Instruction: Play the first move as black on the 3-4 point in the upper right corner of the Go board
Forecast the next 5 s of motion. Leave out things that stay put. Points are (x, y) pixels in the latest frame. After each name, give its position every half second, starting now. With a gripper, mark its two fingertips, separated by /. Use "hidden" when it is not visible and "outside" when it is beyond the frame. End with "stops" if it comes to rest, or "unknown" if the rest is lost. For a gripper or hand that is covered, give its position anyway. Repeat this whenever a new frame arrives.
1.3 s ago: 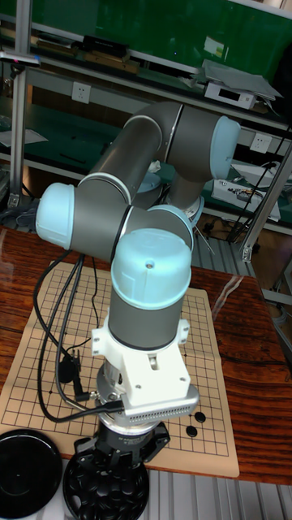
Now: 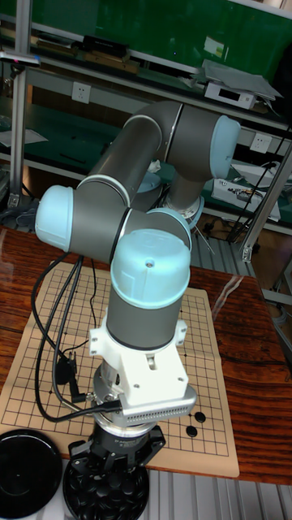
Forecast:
black two-finger gripper: (93, 486)/(115, 484) (94, 486)/(117, 483) (94, 485)/(119, 483) (95, 484)/(120, 482) (95, 485)/(121, 481) (95, 485)/(122, 481) (94, 488)/(122, 483) (92, 492)/(121, 487) (90, 496)/(120, 491) (93, 496)/(123, 491) (93, 495)/(122, 490)

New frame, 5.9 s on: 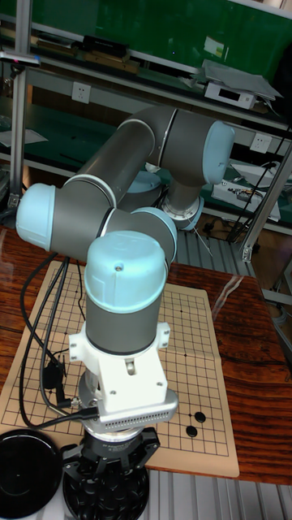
black two-finger gripper: (92, 493)/(120, 488) (91, 495)/(119, 490) (91, 496)/(117, 491) (92, 497)/(117, 492) (98, 496)/(116, 493) (103, 496)/(115, 493) (95, 495)/(106, 493) (88, 494)/(97, 492) (84, 494)/(93, 492) (83, 495)/(101, 490) (84, 497)/(108, 489)

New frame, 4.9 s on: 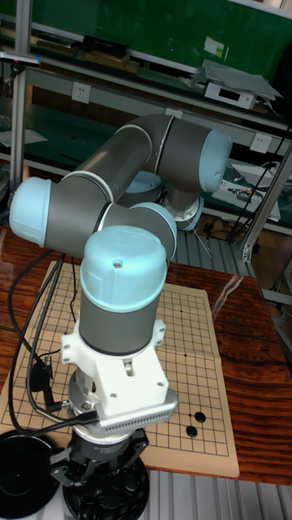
black two-finger gripper: (83, 497)/(107, 489) (88, 498)/(115, 489) (92, 503)/(121, 494) (96, 511)/(125, 501) (98, 516)/(127, 507) (98, 518)/(127, 508) (97, 517)/(127, 507) (95, 514)/(125, 505) (92, 513)/(123, 504) (89, 514)/(120, 505) (88, 516)/(118, 507)

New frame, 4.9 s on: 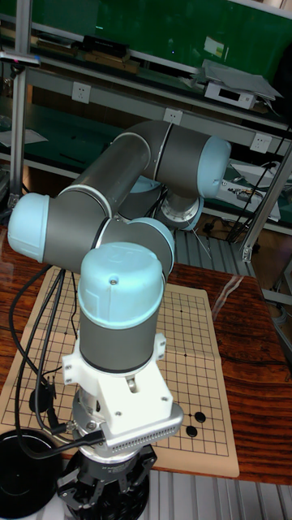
black Go stone: hidden hidden hidden (91, 504) (93, 500) (96, 496) (99, 491) (109, 476) (118, 462) (122, 451) (123, 442)
black two-finger gripper: (88, 516)/(119, 507) (89, 516)/(117, 507) (90, 516)/(116, 508) (88, 508)/(98, 505) (89, 502)/(97, 500) (92, 498)/(100, 496) (95, 493)/(103, 492) (105, 478)/(112, 478) (114, 463)/(122, 463) (118, 452)/(126, 453) (119, 444)/(127, 446)

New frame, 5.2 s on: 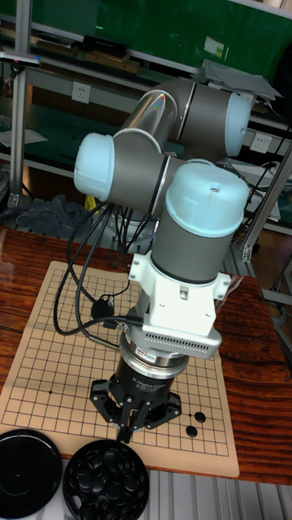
black Go stone: (124, 439) (130, 425) (136, 412) (142, 398) (144, 389) (146, 381) (153, 368) (160, 357) (162, 353) (162, 348) (161, 343)
black two-finger gripper: (119, 441)/(127, 443) (125, 427)/(133, 429) (132, 414)/(139, 416) (138, 400)/(146, 402) (140, 391)/(147, 394) (142, 383)/(148, 385) (149, 370)/(155, 372) (157, 359)/(163, 362) (159, 354)/(165, 357) (158, 350)/(165, 352) (158, 345)/(164, 347)

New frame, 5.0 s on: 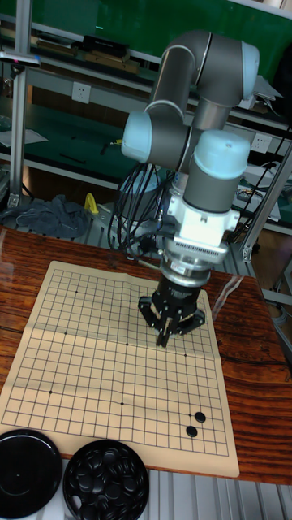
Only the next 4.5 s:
black Go stone: (161, 343) (167, 328) (168, 326) (169, 324) (173, 318) (178, 313) (182, 307) (185, 305) (187, 304) (187, 302)
black two-finger gripper: (158, 345)/(164, 347) (164, 330)/(170, 332) (165, 328)/(171, 330) (166, 326)/(172, 328) (170, 320)/(176, 322) (175, 315)/(181, 316) (179, 309)/(185, 311) (182, 307)/(188, 309) (185, 306)/(190, 308) (184, 304)/(190, 306)

